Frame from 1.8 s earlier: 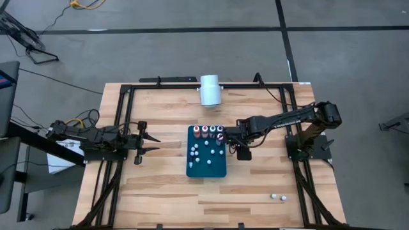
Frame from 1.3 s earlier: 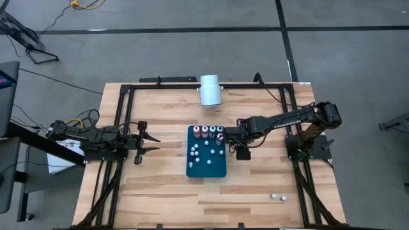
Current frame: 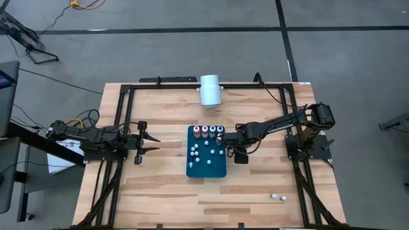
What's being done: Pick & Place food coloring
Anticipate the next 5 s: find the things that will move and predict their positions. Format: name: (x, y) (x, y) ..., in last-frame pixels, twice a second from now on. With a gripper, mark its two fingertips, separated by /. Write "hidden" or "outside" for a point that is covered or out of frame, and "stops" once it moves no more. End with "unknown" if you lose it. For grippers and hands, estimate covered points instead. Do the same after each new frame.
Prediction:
robot's right gripper: (237, 149)/(238, 143) (238, 148)/(238, 144) (238, 147)/(238, 145) (239, 148)/(240, 146) (236, 153)/(236, 151) (226, 160)/(226, 158) (217, 163)/(217, 161) (217, 160)/(217, 158) stops

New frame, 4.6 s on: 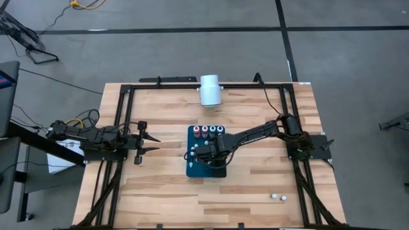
robot's right gripper: (217, 162)/(217, 158) (219, 162)/(219, 156) (234, 160)/(237, 154) (253, 164)/(257, 159) (259, 172)/(265, 167) (261, 178)/(268, 174) (264, 190)/(268, 182) (274, 199)/(276, 190) stops

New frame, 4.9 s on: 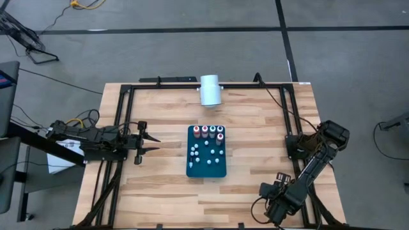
robot's right gripper: (274, 199)/(276, 192) (273, 198)/(275, 192) (274, 199)/(276, 193) (274, 198)/(275, 195) (273, 199)/(273, 196) (270, 198)/(271, 195) (270, 200)/(271, 193) (267, 199)/(269, 191) (269, 199)/(270, 193) (269, 198)/(270, 195) (263, 199)/(264, 196)

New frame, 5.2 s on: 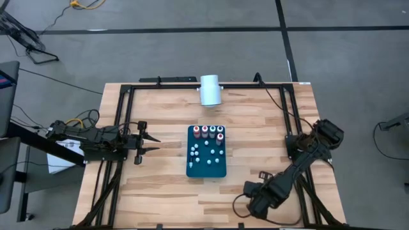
robot's right gripper: (257, 198)/(257, 195) (240, 190)/(240, 187) (225, 174)/(224, 171) (215, 151)/(214, 148) (214, 145)/(214, 143) (217, 153)/(217, 151) (219, 155)/(219, 152) (219, 155)/(219, 153) (219, 155)/(219, 151) (219, 156)/(219, 150) (222, 156)/(223, 151)

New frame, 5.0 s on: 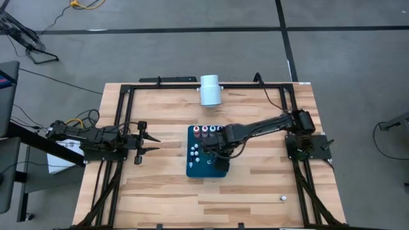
robot's right gripper: (222, 156)/(223, 151) (234, 168)/(236, 163) (253, 185)/(257, 180) (275, 197)/(280, 193) (280, 201)/(285, 198) (282, 200)/(287, 197) (283, 200)/(288, 197) (282, 200)/(286, 197) (282, 199)/(284, 197) (276, 197)/(278, 195) (263, 194)/(265, 192)

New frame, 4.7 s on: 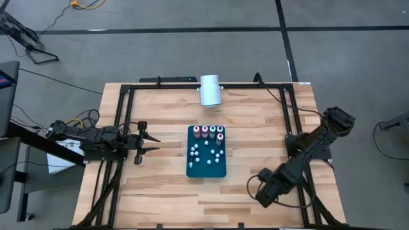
robot's right gripper: (272, 196)/(274, 194) (257, 191)/(259, 189) (246, 184)/(247, 182) (239, 175)/(239, 172) (233, 163)/(233, 160) (224, 157)/(224, 154) (217, 158)/(216, 155) (214, 162)/(213, 159) (216, 164)/(216, 161) (219, 165)/(218, 162) (223, 166)/(223, 163)

